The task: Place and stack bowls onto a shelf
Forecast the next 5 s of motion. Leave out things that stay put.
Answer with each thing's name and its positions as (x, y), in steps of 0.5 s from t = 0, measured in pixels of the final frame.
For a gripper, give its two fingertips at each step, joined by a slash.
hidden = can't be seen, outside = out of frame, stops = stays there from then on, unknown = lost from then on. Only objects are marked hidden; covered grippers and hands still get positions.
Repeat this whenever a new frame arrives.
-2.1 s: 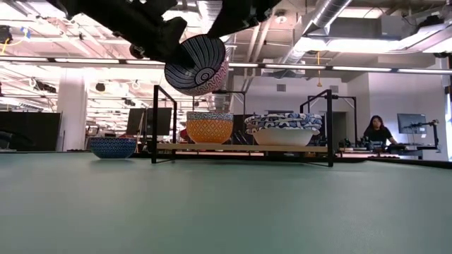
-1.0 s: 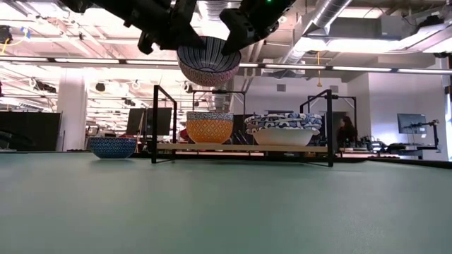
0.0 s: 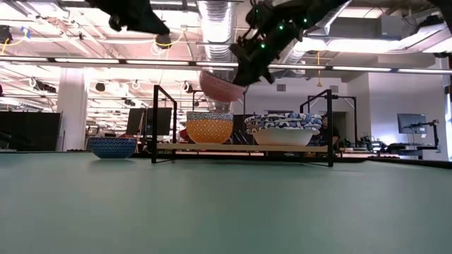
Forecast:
red patterned bowl: (222, 86) (217, 99) (213, 109) stops
blue patterned bowl: (113, 147) (113, 147) (113, 147) (113, 147) (113, 147) (113, 147) (113, 147) (98, 147) (90, 143) (94, 133) (125, 133)
robot's left gripper: (166, 31)/(169, 30) (158, 56)/(162, 56) (160, 65)/(163, 65) (146, 80)/(153, 81) (138, 115)/(146, 118) (123, 114)/(127, 116) (110, 133)/(114, 136) (104, 149)/(105, 151) (96, 146)/(96, 147) (68, 126)/(67, 126) (76, 130)/(73, 130)
robot's right gripper: (232, 85)/(232, 85) (227, 96)/(228, 97) (223, 107)/(225, 108) (218, 100)/(227, 105) (232, 73)/(242, 80) (260, 73)/(270, 79) (260, 68)/(270, 75) (260, 68)/(269, 75) (261, 68)/(270, 75) (266, 69)/(274, 80) (240, 90)/(248, 103)

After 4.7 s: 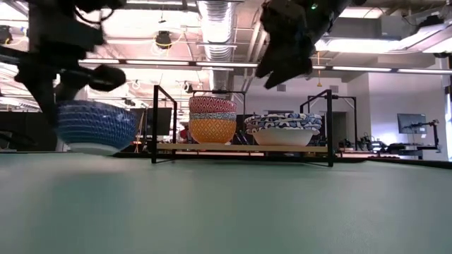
blue patterned bowl: (96, 128) (144, 137) (192, 146) (204, 150) (201, 148) (221, 138) (214, 143) (224, 139) (219, 114) (207, 78) (215, 92)
robot's left gripper: (59, 124)/(56, 124) (110, 138)/(108, 139) (159, 157)/(156, 157) (179, 143)/(157, 150) (152, 94)/(131, 99) (175, 43)/(174, 45) (168, 66)/(168, 67) (164, 40)/(164, 40) (155, 27)/(155, 27) (154, 33)/(154, 33) (153, 35)/(153, 35)
robot's right gripper: (260, 75)/(268, 87) (235, 93)/(244, 107) (234, 104)/(243, 118) (241, 111)/(247, 127) (232, 136)/(239, 148) (239, 142)/(244, 148) (235, 139)/(239, 145) (241, 145)/(241, 145) (232, 112)/(232, 112) (220, 64)/(220, 64) (234, 87)/(235, 87)

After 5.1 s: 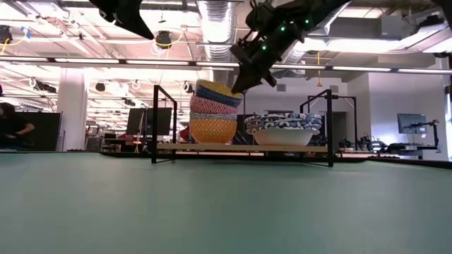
robot's left gripper: (153, 36)/(153, 36) (154, 36)/(154, 36) (163, 35)/(163, 35) (163, 15)/(163, 15) (153, 39)/(153, 39) (123, 3)/(123, 3) (114, 32)/(114, 32) (109, 27)/(109, 27) (115, 34)/(115, 34) (118, 40)/(118, 40) (119, 41)/(119, 41)
robot's right gripper: (233, 90)/(234, 90) (226, 85)/(232, 90) (225, 72)/(233, 77) (250, 33)/(254, 41) (301, 2)/(299, 9) (326, 18)/(322, 25) (343, 36)/(337, 43) (351, 37)/(345, 44) (358, 31)/(353, 38) (357, 43)/(352, 50) (364, 42)/(359, 49)

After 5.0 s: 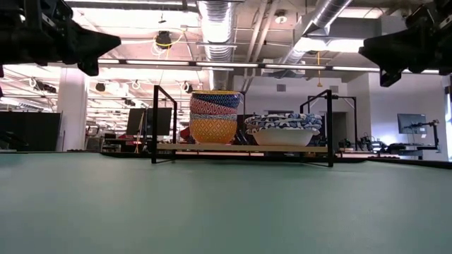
robot's left gripper: (119, 41)/(119, 41) (117, 43)/(117, 43) (116, 69)/(116, 69) (115, 65)/(115, 65) (105, 59)/(105, 59) stops
robot's right gripper: (364, 42)/(359, 49) (360, 48)/(356, 54) (360, 57)/(356, 63) (363, 58)/(358, 64) (368, 55)/(362, 61) (367, 56)/(361, 62) (364, 58)/(359, 64) stops

